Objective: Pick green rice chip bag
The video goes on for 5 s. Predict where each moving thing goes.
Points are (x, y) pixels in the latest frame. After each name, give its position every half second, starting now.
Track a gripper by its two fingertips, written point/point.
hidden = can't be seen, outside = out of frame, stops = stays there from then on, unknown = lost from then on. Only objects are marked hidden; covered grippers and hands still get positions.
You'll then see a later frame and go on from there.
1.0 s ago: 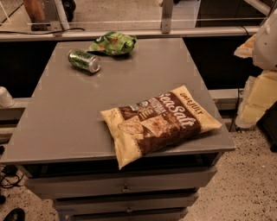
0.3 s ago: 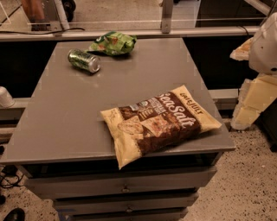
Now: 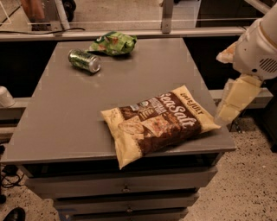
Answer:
robot gripper: (219, 123)/(217, 58) (182, 110)/(187, 54) (153, 96)/(164, 49) (133, 85)/(148, 46) (125, 83)/(140, 46) (116, 78)/(131, 43) (107, 68)/(122, 35) (109, 62)/(123, 32) (109, 59)/(121, 31) (110, 57)/(120, 31) (113, 53)/(118, 34)

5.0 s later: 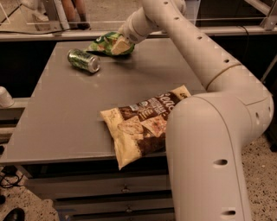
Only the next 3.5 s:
green rice chip bag: (112, 44) (113, 45) (113, 48) (108, 46) (102, 40) (102, 33) (104, 29) (105, 27)
green soda can: (84, 61) (84, 61) (84, 61) (74, 68) (64, 76) (57, 80) (58, 80) (61, 77)
robot gripper: (113, 53)/(118, 34) (116, 52)/(120, 36) (117, 50)/(119, 39) (113, 47)/(116, 35) (109, 42)/(112, 28) (111, 36)/(114, 22) (115, 32)/(118, 17) (118, 30)/(122, 15)

